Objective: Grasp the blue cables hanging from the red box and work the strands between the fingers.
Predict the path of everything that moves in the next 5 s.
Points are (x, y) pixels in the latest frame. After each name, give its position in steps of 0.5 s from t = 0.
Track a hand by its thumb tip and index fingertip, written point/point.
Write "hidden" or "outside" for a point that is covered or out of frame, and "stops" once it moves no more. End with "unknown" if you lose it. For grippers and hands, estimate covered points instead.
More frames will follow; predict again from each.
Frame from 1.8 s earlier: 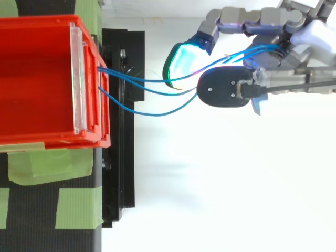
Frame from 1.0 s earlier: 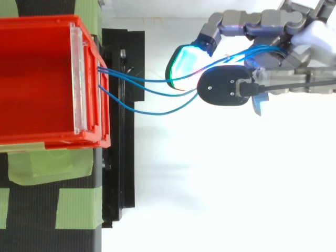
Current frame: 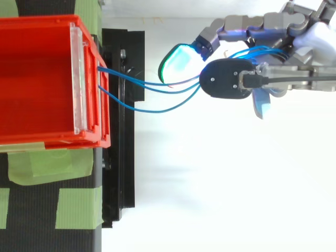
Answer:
blue cables: (186, 86) (186, 87) (186, 88) (186, 89) (186, 90) (186, 90) (186, 90) (186, 89) (186, 94) (186, 108) (186, 117)
robot hand: (202, 78)/(166, 82) (206, 87)/(170, 80) (205, 90)/(177, 83) (204, 90)/(179, 87) (208, 95)/(179, 86) (217, 107)/(183, 76) (226, 119)/(184, 76) (222, 121)/(183, 72) (218, 129)/(186, 81) (213, 140)/(188, 101) (208, 140)/(186, 113)

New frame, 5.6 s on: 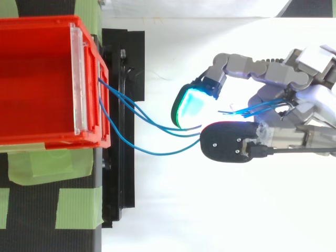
blue cables: (186, 128) (187, 127) (188, 127) (189, 126) (189, 129) (189, 125) (191, 121) (192, 118) (197, 111) (197, 131) (197, 129)
robot hand: (202, 141)/(183, 127) (200, 144)/(185, 126) (199, 146)/(187, 126) (197, 149)/(189, 126) (197, 146)/(173, 131) (199, 143)/(170, 128) (201, 142)/(164, 117) (203, 141)/(158, 107) (222, 146)/(164, 96) (244, 179)/(190, 132) (246, 184)/(193, 128)

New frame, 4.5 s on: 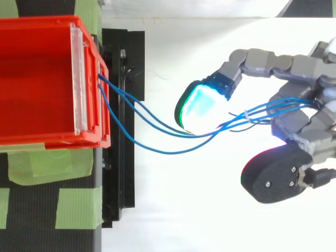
robot hand: (244, 179)/(190, 132) (246, 184)/(193, 128) (244, 190)/(195, 127) (239, 192)/(196, 126) (231, 181)/(201, 123) (223, 172)/(209, 131) (216, 164)/(210, 134) (213, 158)/(205, 133) (213, 154)/(197, 132) (212, 151)/(189, 132) (213, 157)/(182, 136)

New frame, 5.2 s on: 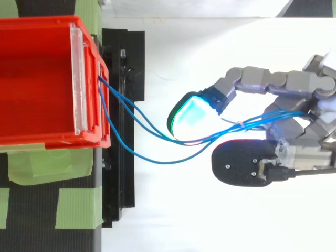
blue cables: (196, 139) (196, 138) (196, 145) (196, 147) (196, 146) (196, 147) (197, 146) (198, 146) (203, 115) (203, 109) (203, 107)
robot hand: (214, 162)/(180, 139) (212, 163)/(167, 127) (211, 161)/(188, 148) (213, 163)/(185, 158) (213, 162)/(186, 158) (214, 164)/(187, 159) (230, 171)/(193, 160) (265, 183)/(206, 162) (262, 135)/(216, 124) (248, 113)/(217, 112) (242, 108)/(217, 110)

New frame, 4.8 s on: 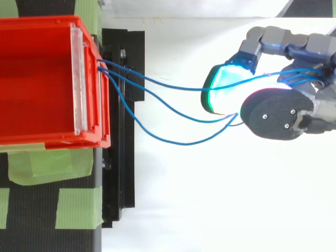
blue cables: (203, 109) (204, 105) (204, 105) (203, 106) (203, 108) (203, 106) (204, 101) (205, 98) (203, 107) (201, 121) (201, 129)
robot hand: (243, 112)/(216, 112) (239, 103)/(219, 107) (230, 98)/(217, 106) (226, 101)/(216, 105) (224, 108)/(215, 106) (224, 109)/(215, 102) (227, 98)/(217, 90) (228, 91)/(219, 84) (221, 101)/(216, 95) (217, 120)/(211, 113) (217, 131)/(209, 124)

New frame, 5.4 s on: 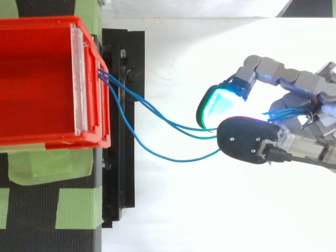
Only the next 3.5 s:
blue cables: (201, 133) (201, 131) (201, 128) (203, 126) stops
robot hand: (219, 134)/(209, 129) (219, 133)/(214, 127) (220, 133)/(219, 125) (223, 132)/(225, 122) stops

